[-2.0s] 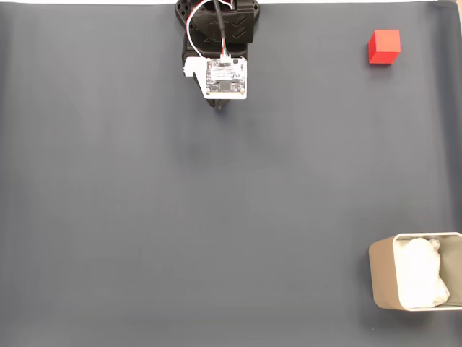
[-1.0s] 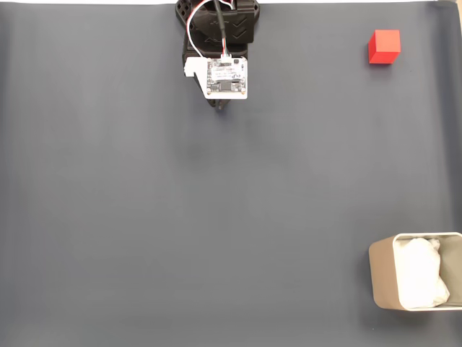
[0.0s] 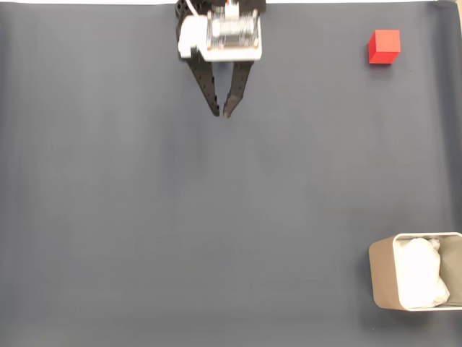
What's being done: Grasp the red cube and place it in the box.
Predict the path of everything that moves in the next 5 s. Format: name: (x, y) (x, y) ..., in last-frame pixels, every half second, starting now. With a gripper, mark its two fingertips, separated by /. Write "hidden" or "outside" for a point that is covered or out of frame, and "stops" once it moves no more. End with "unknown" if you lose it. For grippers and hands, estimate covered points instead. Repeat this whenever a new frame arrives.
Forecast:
black robot gripper: (217, 116)/(226, 117) (222, 119)/(233, 121) (257, 126)/(267, 126) (316, 112)/(325, 108) (347, 87)/(355, 81) (368, 70)/(376, 61) (377, 59)/(384, 37) (378, 55)/(382, 14) (376, 59)/(380, 11) (382, 60)/(384, 13) (383, 68)/(386, 20)

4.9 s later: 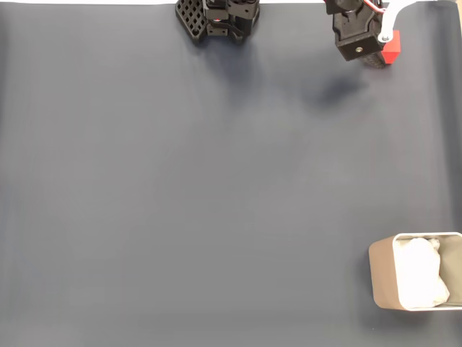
red cube: (384, 47) (384, 47) (384, 47) (384, 47) (384, 47) (383, 52) (388, 54) (394, 55) (401, 60) (415, 97) (424, 140)
black robot gripper: (383, 68)/(386, 20) (383, 67)/(385, 20) (382, 66)/(384, 20) (381, 67)/(383, 21) (383, 69)/(386, 29) (386, 69)/(389, 41) (390, 70)/(394, 45) (395, 71)/(400, 46) (401, 77)/(408, 51) (413, 115)/(426, 87) (418, 158)/(437, 128)

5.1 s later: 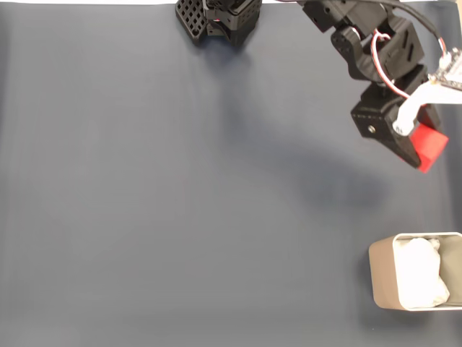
red cube: (426, 148) (439, 184) (451, 218) (444, 248) (436, 266) (434, 270) (435, 270) (431, 271) (417, 278) (414, 278) (412, 279)
black robot gripper: (418, 167)/(438, 136) (430, 203)/(451, 173) (440, 238)/(461, 209) (431, 267)/(457, 237) (421, 285)/(450, 254) (420, 289)/(448, 257) (420, 288)/(449, 257) (423, 288)/(452, 252) (432, 284)/(461, 234) (433, 283)/(461, 228) (433, 283)/(461, 224)

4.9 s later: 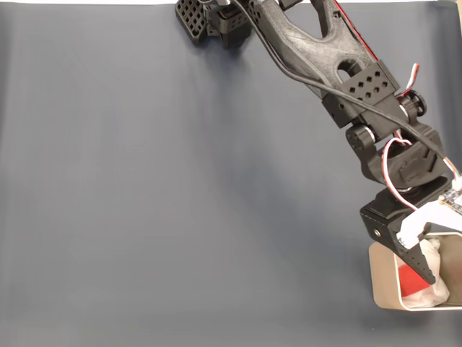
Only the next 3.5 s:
black robot gripper: (433, 283)/(461, 224) (409, 289)/(435, 240) (288, 319)/(302, 310) (231, 237)/(242, 237) (221, 166)/(230, 166) (219, 126)/(227, 128) (217, 106)/(223, 109) (214, 107)/(221, 109)

